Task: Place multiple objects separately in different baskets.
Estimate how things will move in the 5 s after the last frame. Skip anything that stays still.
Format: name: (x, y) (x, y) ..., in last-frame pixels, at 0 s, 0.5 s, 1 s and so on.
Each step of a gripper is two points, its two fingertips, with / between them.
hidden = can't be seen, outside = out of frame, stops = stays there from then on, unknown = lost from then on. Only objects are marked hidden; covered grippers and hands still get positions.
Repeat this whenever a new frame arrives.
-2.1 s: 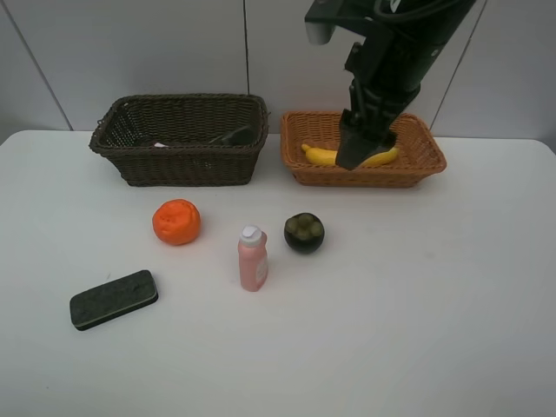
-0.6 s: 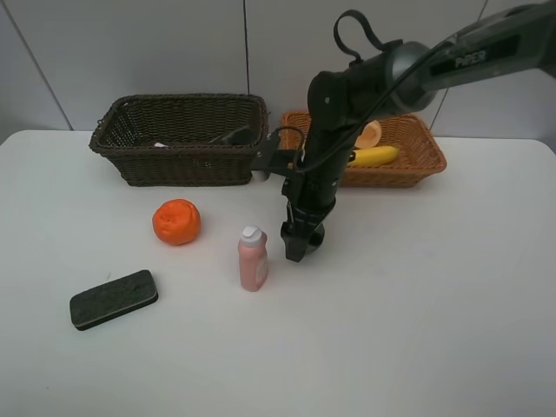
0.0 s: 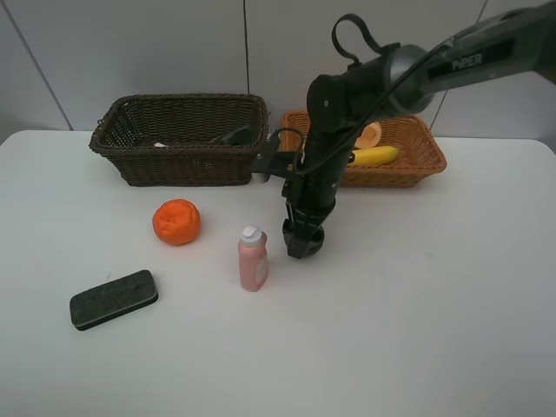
dark mangosteen: (304, 234) (307, 227) (324, 122) (343, 67) (333, 114) (329, 126) (326, 137) (326, 140) (328, 138) (329, 137) hidden
right gripper: (296, 256)/(303, 229) (299, 248)/(306, 222) (309, 140)/(322, 120) (323, 75)/(347, 66) (317, 118)/(337, 107) (316, 120)/(339, 105) (315, 123)/(340, 103) (293, 120)/(335, 110) (262, 116)/(327, 121) (240, 152)/(319, 164) (233, 207)/(309, 216)

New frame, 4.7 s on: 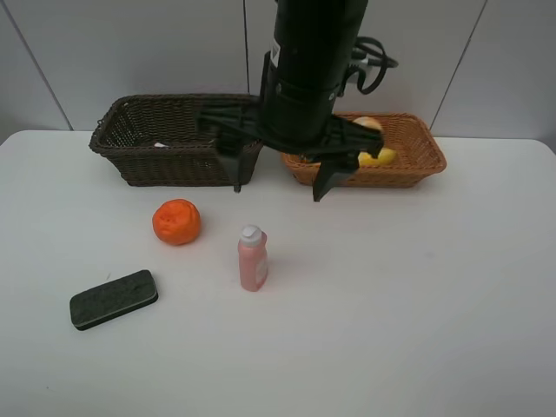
pink bottle: (253, 259) (253, 259) (253, 259) (253, 259) (253, 259) (252, 259) (252, 259) (258, 212) (257, 78) (222, 57) (220, 76)
right gripper: (237, 192)/(316, 201) (231, 215)/(305, 224) (225, 238)/(294, 247) (219, 261)/(283, 270) (218, 267)/(281, 277) (233, 270)/(264, 276) (235, 270)/(262, 275) (242, 225)/(272, 228) (243, 89)/(271, 90) (226, 80)/(223, 62) (209, 100)/(217, 83)

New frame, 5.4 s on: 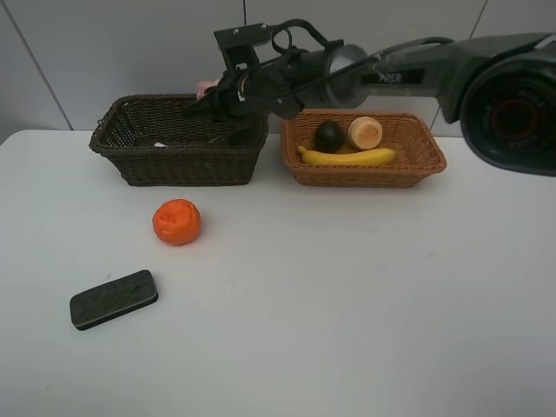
pink bottle: (218, 93) (225, 102) (203, 125) (186, 140) stops
right gripper: (193, 116)/(211, 102) (203, 123)/(220, 110) (203, 122)/(220, 108) (203, 122)/(221, 106) (232, 99)/(262, 81) (288, 47)/(345, 28) (376, 38)/(435, 23) (533, 173)/(554, 167) (542, 284)/(554, 288) (547, 346)/(554, 356) outside

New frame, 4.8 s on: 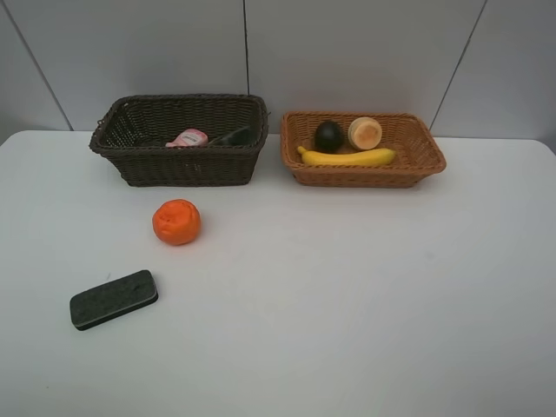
left gripper: outside outside outside outside outside outside outside (166, 212)/(158, 183) (177, 216)/(168, 188) (185, 222)/(174, 194) (189, 232)/(176, 203)

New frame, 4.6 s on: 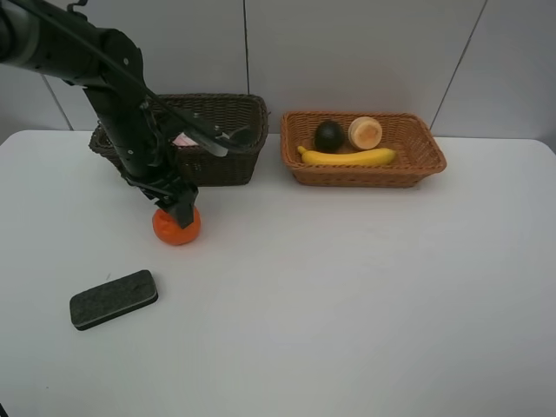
orange fruit: (176, 222) (177, 223) (177, 224) (213, 156) (248, 87) (292, 66) (337, 105) (334, 130) (334, 141) (341, 142) (341, 142)
left gripper: (187, 225)/(175, 196) (189, 234)/(177, 205) (192, 243)/(179, 214) (228, 175)/(212, 147) (265, 106)/(245, 79) (308, 84)/(287, 61) (351, 120)/(331, 102) (349, 140)/(328, 122) (349, 142)/(326, 121) (349, 133)/(323, 110) (325, 105)/(301, 83)

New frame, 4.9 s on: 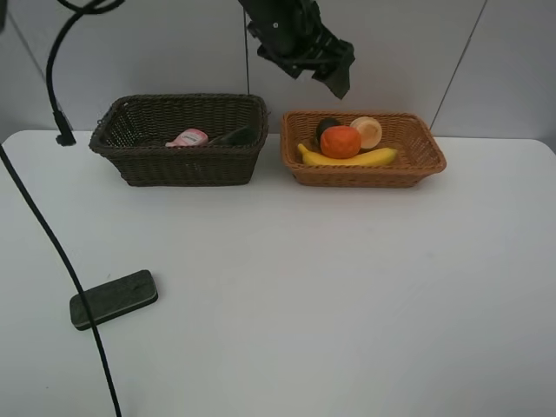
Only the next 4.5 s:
left gripper: (343, 96)/(318, 75) (268, 137)/(248, 109) (193, 178)/(178, 144) (112, 283)/(118, 243) (101, 321)/(106, 278) (113, 332)/(111, 286) (114, 330)/(110, 285) (117, 332)/(109, 289) (115, 330)/(108, 290) (112, 328)/(107, 292)

